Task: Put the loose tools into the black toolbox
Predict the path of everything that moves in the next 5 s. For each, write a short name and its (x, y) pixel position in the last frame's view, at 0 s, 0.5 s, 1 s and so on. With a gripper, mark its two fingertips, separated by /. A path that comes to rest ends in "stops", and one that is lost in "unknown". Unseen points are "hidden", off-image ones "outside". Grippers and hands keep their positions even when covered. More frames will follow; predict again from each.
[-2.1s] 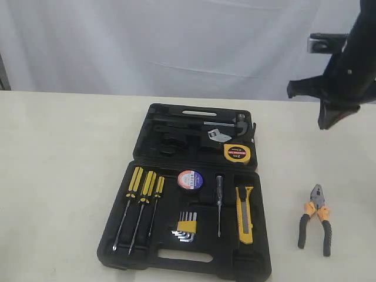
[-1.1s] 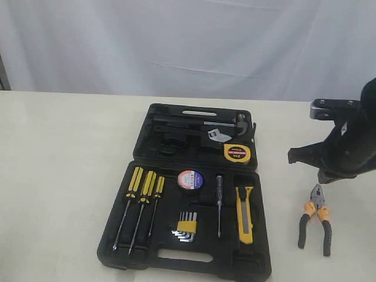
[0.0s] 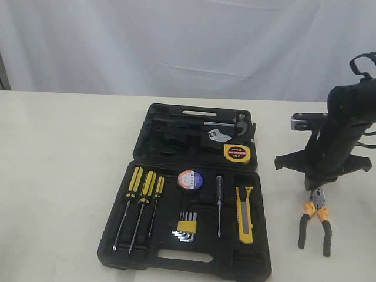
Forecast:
orange and black pliers: (315, 220) (315, 220) (284, 217) stops
robot's right gripper: (310, 185)/(310, 185) (332, 196)/(332, 196) (307, 218)/(307, 218) (313, 195)/(313, 195) (317, 184)/(317, 184) (340, 158)/(340, 158) (330, 173)/(330, 173) (315, 175)/(315, 175) (330, 164)/(330, 164) (324, 178)/(324, 178) (299, 167)/(299, 167)

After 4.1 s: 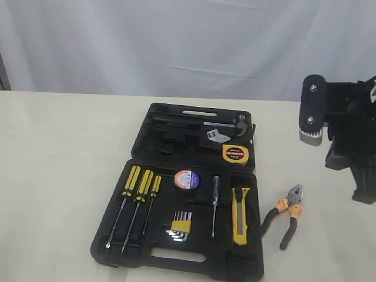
orange and black pliers: (284, 217) (284, 217) (284, 217) (284, 217) (282, 216) (285, 218) (290, 222) (294, 214) (307, 208) (246, 157) (186, 107)
robot's right gripper: (333, 163)/(333, 163) (320, 179)/(319, 179) (299, 170)/(297, 168) (317, 196)/(290, 172) (307, 206)/(281, 183) (314, 211)/(298, 200) (321, 217)/(307, 205) (328, 206)/(316, 193) (338, 197)/(325, 183) (341, 171)/(329, 155) (212, 113)/(217, 97)

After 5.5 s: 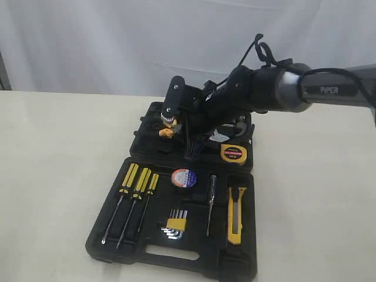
orange and black pliers: (167, 129) (173, 140) (174, 147) (174, 149) stops
robot's right gripper: (182, 136)/(187, 122) (186, 148)/(191, 135) (187, 160)/(198, 135) (189, 135)/(192, 129) (179, 143)/(179, 143) (176, 137)/(176, 137) (200, 124)/(200, 124) (256, 103)/(256, 103) (191, 156)/(191, 156) (189, 199)/(189, 198) (164, 242)/(164, 242)

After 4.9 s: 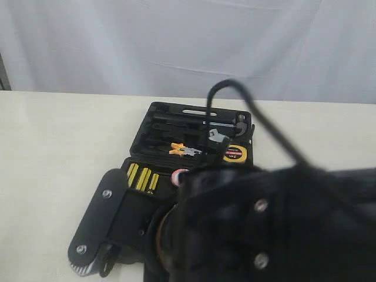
orange and black pliers: (174, 150) (174, 150) (174, 150) (174, 150) (174, 149) (174, 150) (174, 158) (175, 169) hidden hidden hidden
black toolbox: (177, 192) (177, 192) (177, 192) (177, 191) (177, 190) (178, 190) (178, 194) (182, 195) (200, 173) (216, 141) (212, 157)
robot's right gripper: (169, 240)/(169, 240) (161, 241)/(161, 240) outside/(150, 247) outside/(168, 248) (163, 268)/(174, 233) (162, 266)/(169, 236) (160, 277)/(162, 261) (174, 261)/(177, 243) (190, 146)/(193, 136) (210, 89)/(214, 83) (224, 126)/(226, 123)

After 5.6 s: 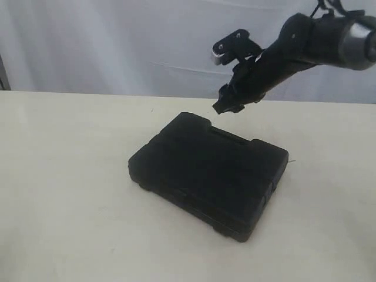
robot's right gripper: (219, 110)/(235, 97) (263, 64)/(263, 64) (322, 157)/(322, 157) (342, 102)/(342, 102) (368, 121)/(368, 121) outside outside outside stops

